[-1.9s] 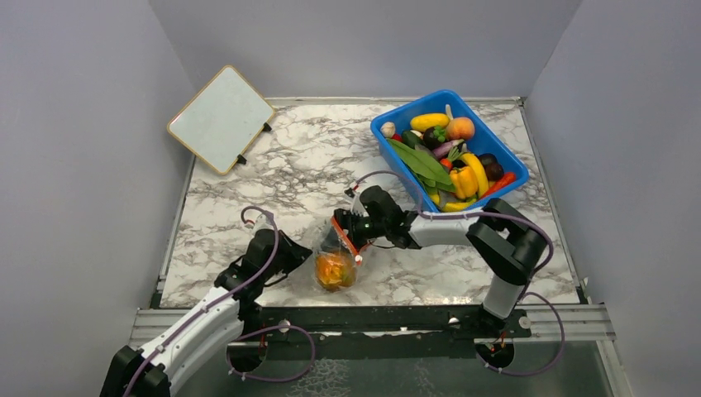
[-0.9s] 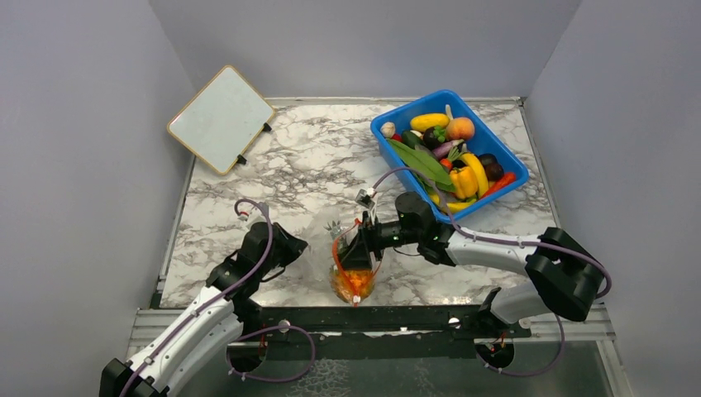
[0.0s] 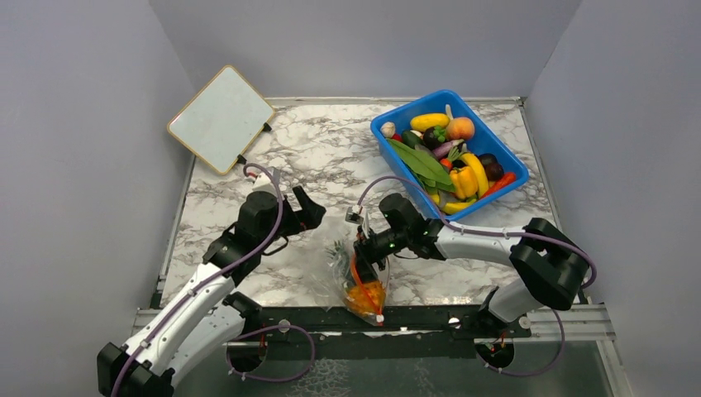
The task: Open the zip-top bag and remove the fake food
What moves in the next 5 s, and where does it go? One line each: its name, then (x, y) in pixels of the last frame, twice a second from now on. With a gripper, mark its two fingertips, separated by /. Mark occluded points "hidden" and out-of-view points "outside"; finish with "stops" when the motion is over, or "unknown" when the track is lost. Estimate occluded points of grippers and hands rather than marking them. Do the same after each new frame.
clear zip-top bag with orange zipper: (353, 275) (349, 276) (353, 272) (355, 273) (355, 273) (351, 264) (347, 258) stops
toy pineapple: (359, 285) (361, 287) (367, 288) (369, 288) (368, 286) (367, 281) (365, 275) (359, 270) (356, 264) (367, 268) (370, 261)
robot's left gripper: (297, 214)/(323, 208) (320, 225)/(330, 222) (301, 209)/(301, 209) (304, 215)/(319, 206) (333, 226)/(338, 224) (314, 217)/(314, 217) (307, 218)/(307, 218) (313, 221)/(313, 221) (311, 222)/(311, 222) (298, 220)/(298, 220) (299, 219)/(299, 219)
robot's right gripper: (348, 284)/(351, 272) (350, 284)/(352, 271) (358, 284)/(359, 271) (360, 276)/(363, 267) (359, 273)/(363, 264) (363, 269)/(367, 261) (365, 267)/(376, 254) (349, 252)/(366, 240) (345, 245)/(354, 242) (371, 243)/(380, 243) (381, 245)/(397, 247)

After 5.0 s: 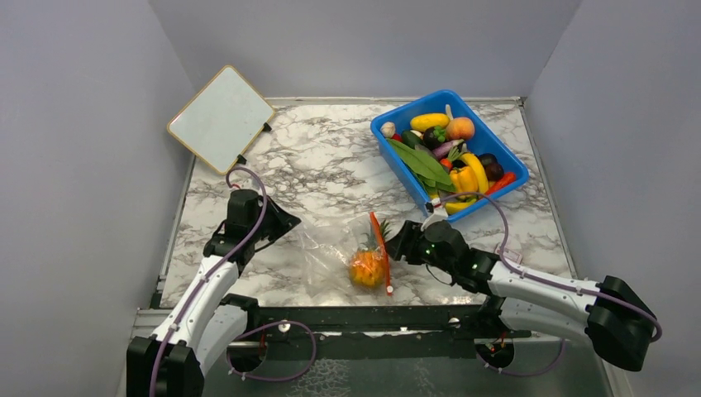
toy pineapple: (370, 261) (367, 265) (365, 271) (373, 263) (385, 249) (399, 233) (412, 205) (450, 164) (467, 148) (455, 154) (447, 159)
robot's left gripper: (299, 219)/(299, 219) (301, 220)/(301, 220) (301, 220)/(301, 220) (296, 223)/(296, 223) (292, 225)/(292, 225) (292, 225)/(292, 225) (283, 222)/(293, 217) (276, 224)/(295, 214) stops
robot's right gripper: (381, 245)/(397, 247) (363, 235)/(387, 244) (363, 243)/(376, 249) (386, 233)/(392, 235) (406, 220)/(410, 222) (414, 208)/(418, 210) (419, 172)/(423, 173) (466, 132)/(471, 133) (472, 124)/(476, 126) (449, 139)/(461, 146) (460, 130)/(478, 138)

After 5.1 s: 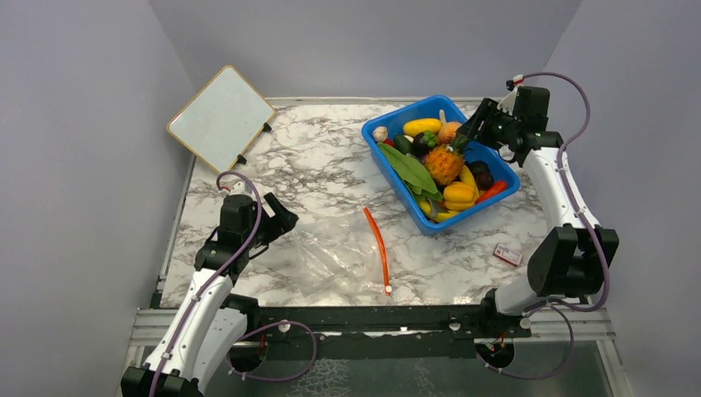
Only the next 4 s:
robot's left gripper: (275, 227)/(296, 216) (275, 226)/(296, 215) (271, 221)/(295, 208) (273, 214)/(298, 202) (279, 211)/(304, 200) (264, 187)/(291, 173) (208, 170)/(243, 153) (212, 160)/(251, 151) (202, 144)/(241, 132)
robot's right gripper: (457, 132)/(470, 137) (448, 147)/(456, 150) (451, 153)/(470, 154) (443, 193)/(459, 197) (435, 194)/(448, 193) (433, 203)/(444, 189) (463, 163)/(493, 157) (492, 133)/(532, 133) (483, 107)/(522, 101)

